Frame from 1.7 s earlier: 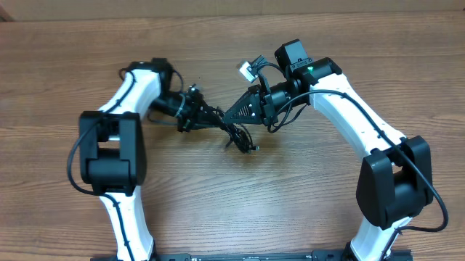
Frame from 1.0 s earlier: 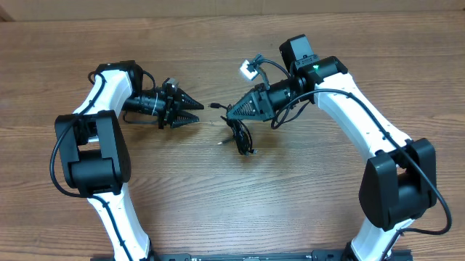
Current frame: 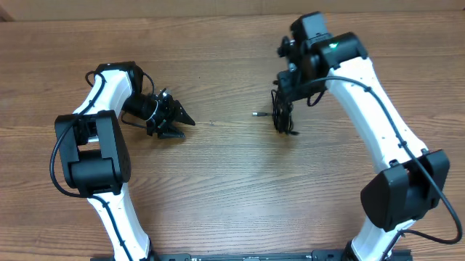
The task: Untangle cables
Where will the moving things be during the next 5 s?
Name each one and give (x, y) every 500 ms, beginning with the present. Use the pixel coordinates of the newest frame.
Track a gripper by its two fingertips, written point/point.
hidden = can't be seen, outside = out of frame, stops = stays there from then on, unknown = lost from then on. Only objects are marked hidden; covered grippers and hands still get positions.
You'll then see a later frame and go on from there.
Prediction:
black cable bundle: (282, 113) (260, 123) (238, 133) (226, 138) (227, 138) (227, 137) (223, 131) (219, 124) (216, 119) stops
robot's left gripper: (184, 135)/(194, 124) (176, 142)/(187, 133) (172, 146)/(182, 139) (180, 123)/(190, 119) (214, 122)/(226, 124) (206, 124)/(222, 128) (210, 112)/(234, 128) (222, 124)/(222, 124) (192, 119)/(193, 118) (198, 106)/(207, 104) (214, 117)/(219, 119)
robot's right gripper: (286, 95)/(286, 95) (233, 131)/(239, 127) (222, 131)/(238, 122) (248, 128)/(262, 126) (260, 139)/(274, 139) (260, 140)/(275, 140) (260, 138)/(276, 137) (258, 134)/(275, 134) (254, 131)/(270, 131) (246, 122)/(262, 124) (242, 117)/(257, 121)

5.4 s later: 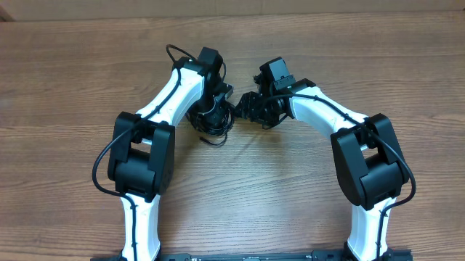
black cable bundle: (212, 118) (212, 124) (211, 130) (212, 130) (212, 130) (213, 130) (214, 131) (214, 133) (213, 135) (214, 138) (217, 142)
robot's left gripper: (209, 123)/(216, 126) (213, 133)/(213, 133) (214, 117)/(217, 117) (209, 121)/(210, 121) (211, 135)/(215, 132) (217, 140)/(220, 137) (224, 138)/(227, 135) (221, 143)/(224, 140) (213, 143)/(219, 137) (213, 146)/(218, 141) (218, 149)/(221, 146)
robot's right gripper: (236, 114)/(251, 118) (240, 117)/(256, 121) (241, 122)/(258, 126) (241, 122)/(258, 126) (241, 122)/(258, 125) (241, 122)/(258, 125) (241, 122)/(258, 125) (241, 122)/(258, 125) (227, 122)/(245, 122) (226, 126)/(240, 124) (226, 126)/(240, 124)

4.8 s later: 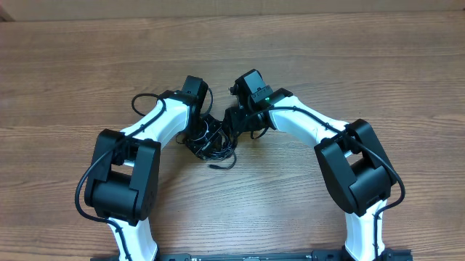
black cable bundle: (217, 141) (217, 142) (216, 142) (216, 141) (225, 128) (218, 136) (219, 139) stops
robot's left gripper: (217, 149)/(220, 146) (214, 146)/(220, 137) (220, 142)/(223, 136) (207, 143)/(208, 141) (217, 154)/(222, 148) (215, 147)/(220, 140) (211, 153)/(216, 145) (211, 154)/(216, 146) (212, 154)/(216, 147) (215, 152)/(217, 148) (217, 153)/(219, 149)
robot's right gripper: (226, 126)/(240, 124) (226, 126)/(240, 124) (226, 126)/(240, 124) (228, 126)/(239, 124) (249, 122)/(254, 123) (235, 145)/(243, 146) (235, 123)/(246, 123) (225, 128)/(238, 127) (226, 133)/(239, 131) stops

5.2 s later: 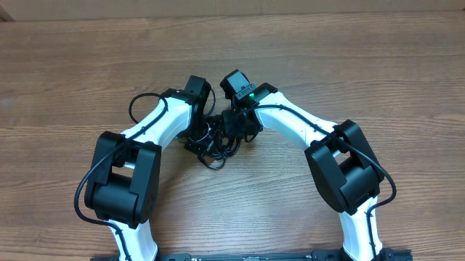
black cable bundle: (220, 140) (219, 138) (218, 132) (219, 131) (220, 136) (211, 136) (210, 136) (210, 128) (212, 124) (212, 122) (207, 121)
robot's left gripper: (218, 152)/(219, 149) (218, 149)/(218, 149) (217, 140)/(217, 140) (221, 130)/(221, 130) (215, 128)/(215, 128) (190, 142)/(197, 136) (191, 143)/(201, 135) (198, 135)/(199, 135) (210, 124)/(210, 123) (210, 125)/(211, 125) (202, 128)/(202, 128)
robot's right gripper: (227, 133)/(239, 131) (227, 133)/(240, 131) (226, 134)/(242, 133) (239, 128)/(240, 128) (231, 137)/(241, 136) (225, 144)/(233, 141) (222, 143)/(231, 137) (220, 136)/(234, 126) (217, 133)/(223, 127) (221, 136)/(227, 131) (221, 134)/(223, 133)

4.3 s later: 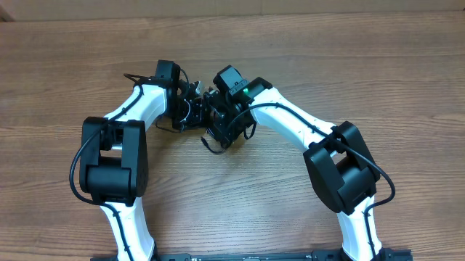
black cable bundle: (214, 122) (209, 122) (204, 121) (199, 121) (200, 122) (201, 123) (201, 122) (202, 122) (203, 124) (207, 124) (209, 112)
robot's left gripper: (210, 124)/(211, 124) (208, 126)/(209, 126) (192, 130)/(192, 130) (189, 129)/(189, 129) (190, 128)/(191, 128) (190, 128)/(191, 127) (185, 129)/(201, 116) (192, 127)/(195, 126) (191, 129)/(192, 129) (204, 129)/(205, 129) (205, 108)/(206, 108)
robot's right gripper: (219, 138)/(225, 133) (225, 136)/(229, 133) (215, 130)/(215, 130) (207, 128)/(215, 125) (212, 133)/(218, 130) (216, 132)/(216, 132) (207, 139)/(207, 139) (210, 129)/(210, 129) (212, 126)/(214, 126) (209, 138)/(214, 139) (214, 136)/(220, 138)

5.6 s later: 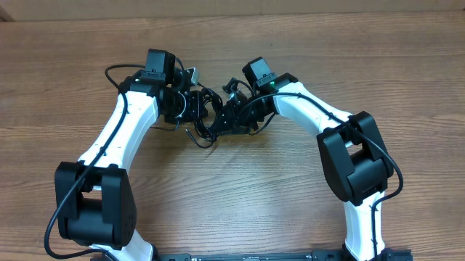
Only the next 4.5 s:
black cable bundle: (206, 115) (209, 119) (213, 123) (216, 126) stops
robot's left gripper: (205, 114)/(206, 113) (206, 113)/(207, 113) (215, 114)/(216, 114) (213, 126)/(214, 126) (194, 125)/(217, 115) (181, 120)/(210, 109) stops
robot's right gripper: (214, 131)/(219, 132) (218, 133)/(221, 134) (217, 137)/(223, 137) (221, 139)/(227, 138) stops

